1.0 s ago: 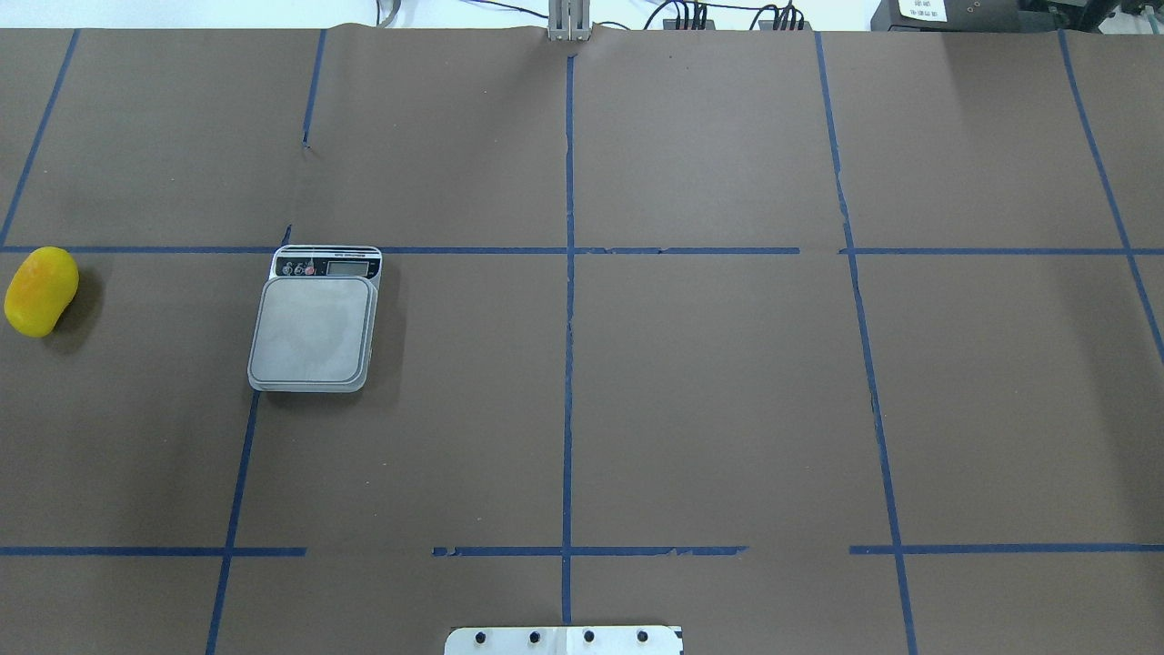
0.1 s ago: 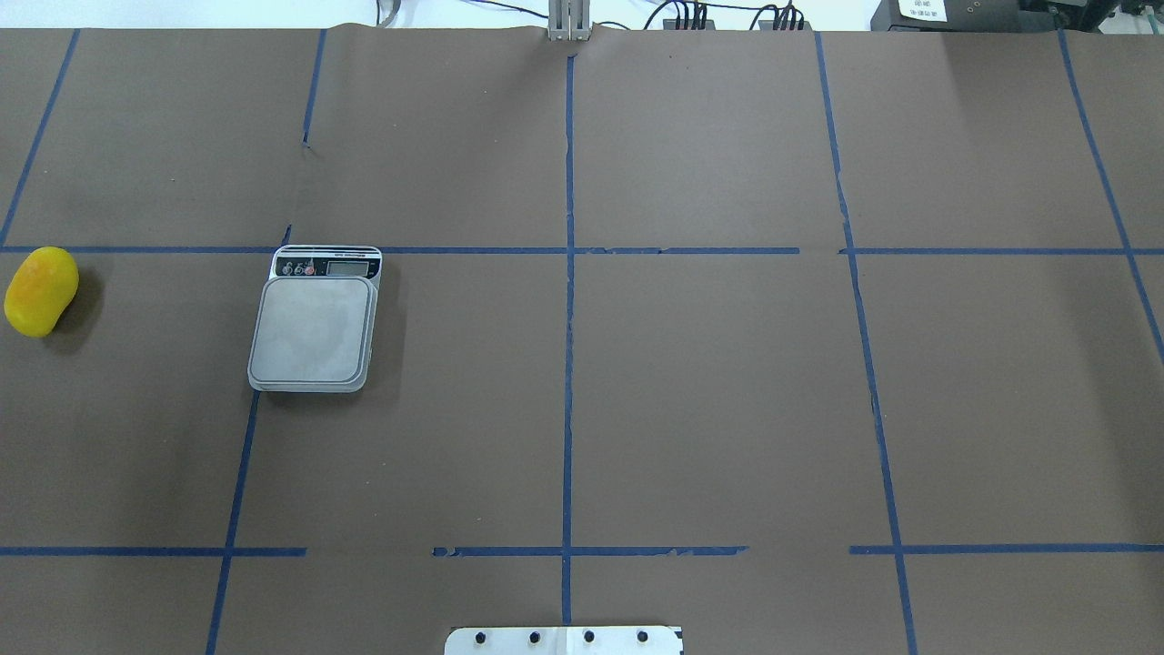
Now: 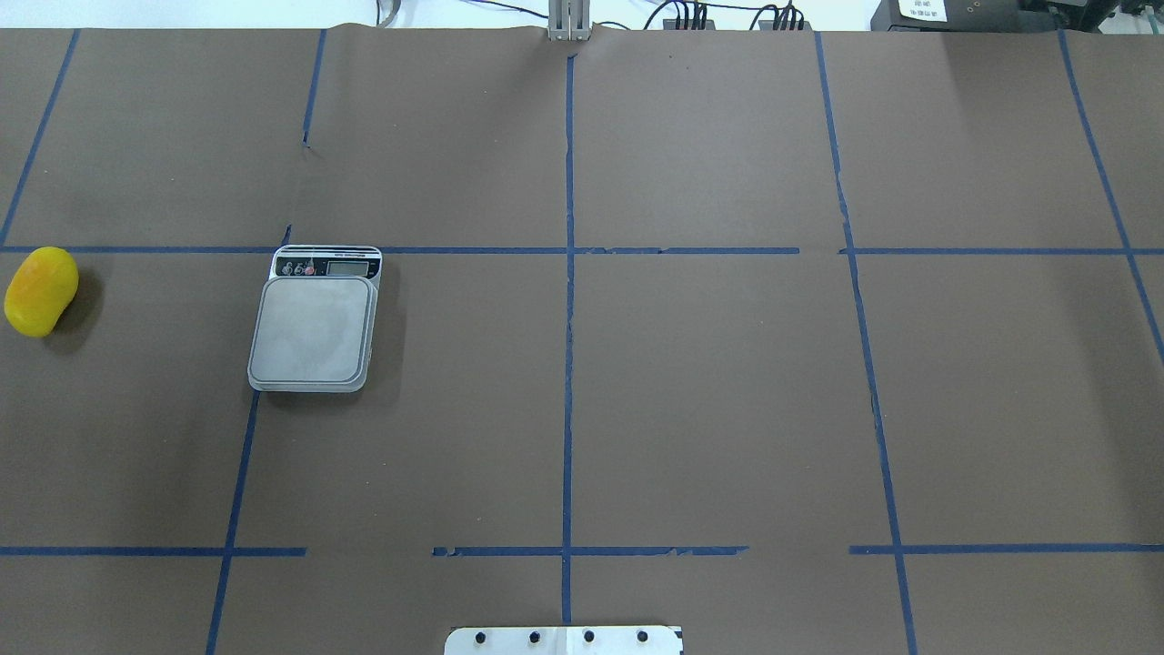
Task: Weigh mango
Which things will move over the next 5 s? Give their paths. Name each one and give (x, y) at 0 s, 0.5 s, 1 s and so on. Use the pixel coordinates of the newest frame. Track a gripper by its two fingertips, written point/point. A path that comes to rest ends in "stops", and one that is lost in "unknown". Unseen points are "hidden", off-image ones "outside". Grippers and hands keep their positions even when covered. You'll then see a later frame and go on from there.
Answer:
yellow mango: (40, 291) (40, 291) (40, 291) (40, 291) (45, 289) (59, 282) (109, 261) (229, 331) (283, 348) (299, 334) (297, 321)
robot's left gripper: outside outside outside/(20, 249) outside/(55, 277) (24, 289)/(76, 300) (53, 289)/(90, 296) (102, 269)/(142, 272) (218, 340)/(259, 337) (283, 360)/(322, 355) (287, 346)/(326, 340) (286, 330)/(325, 325)

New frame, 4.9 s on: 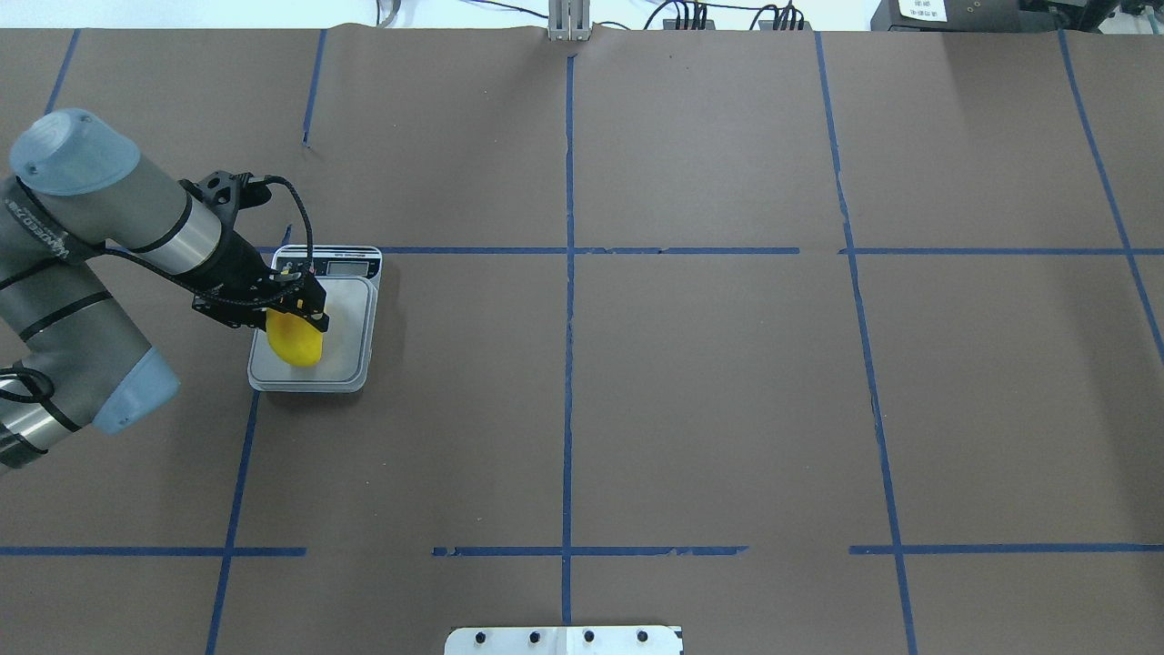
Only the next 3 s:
robot's left gripper: (286, 332)/(325, 327) (283, 326)/(331, 320) (265, 306)/(325, 296) (149, 275)/(209, 268) outside/(17, 269) outside outside

